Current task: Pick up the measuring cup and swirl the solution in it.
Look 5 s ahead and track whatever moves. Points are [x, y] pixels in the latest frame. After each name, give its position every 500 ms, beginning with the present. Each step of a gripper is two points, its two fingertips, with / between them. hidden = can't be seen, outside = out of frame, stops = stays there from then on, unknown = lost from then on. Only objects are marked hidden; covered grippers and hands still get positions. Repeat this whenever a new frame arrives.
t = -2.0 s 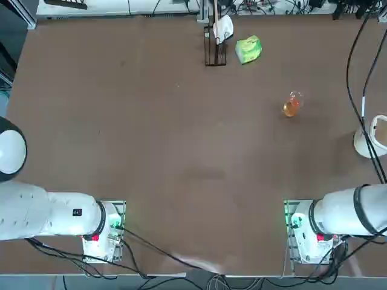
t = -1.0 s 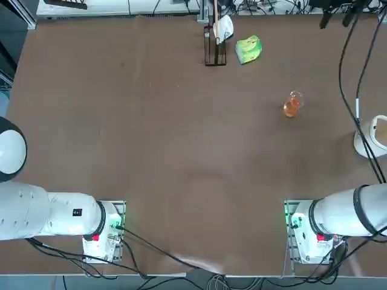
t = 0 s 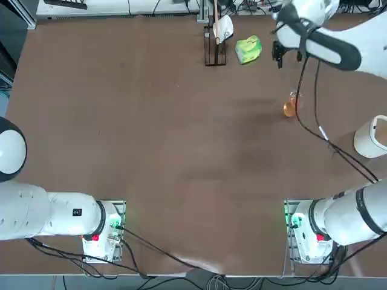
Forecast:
right gripper: [280, 68]/[299, 61] [281, 79]/[299, 73] [282, 91]/[299, 85] [283, 98]/[299, 92] [284, 101]/[299, 94] [286, 101]/[298, 95] [287, 100]/[296, 96] [289, 99]/[293, 97] [290, 97]/[293, 95] [292, 92]/[296, 91] [291, 95]/[294, 94]

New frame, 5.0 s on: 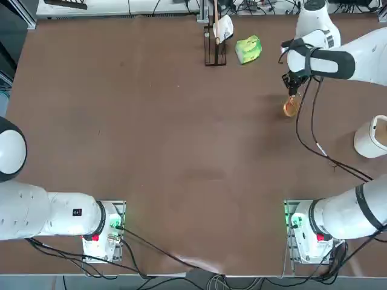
right gripper: [291, 95]/[294, 94] [295, 96]/[299, 95] [298, 94]/[301, 93] [294, 91]/[298, 90] [292, 94]/[295, 93] [296, 96]/[299, 95] [302, 93]/[306, 92] [299, 89]/[303, 88] [294, 91]/[298, 90] [294, 94]/[297, 93] [296, 93]/[300, 92]

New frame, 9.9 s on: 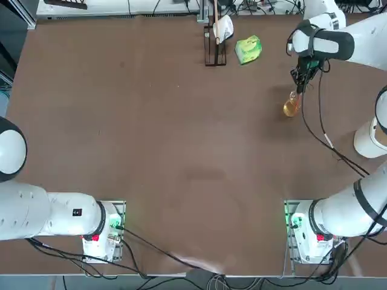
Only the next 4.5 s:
right gripper: [298, 94]/[302, 92] [291, 90]/[296, 89] [293, 91]/[297, 90] [295, 92]/[299, 91] [295, 93]/[299, 91] [289, 92]/[298, 89] [286, 85]/[301, 80] [288, 69]/[307, 63] [298, 48]/[317, 42] [309, 27]/[331, 23]

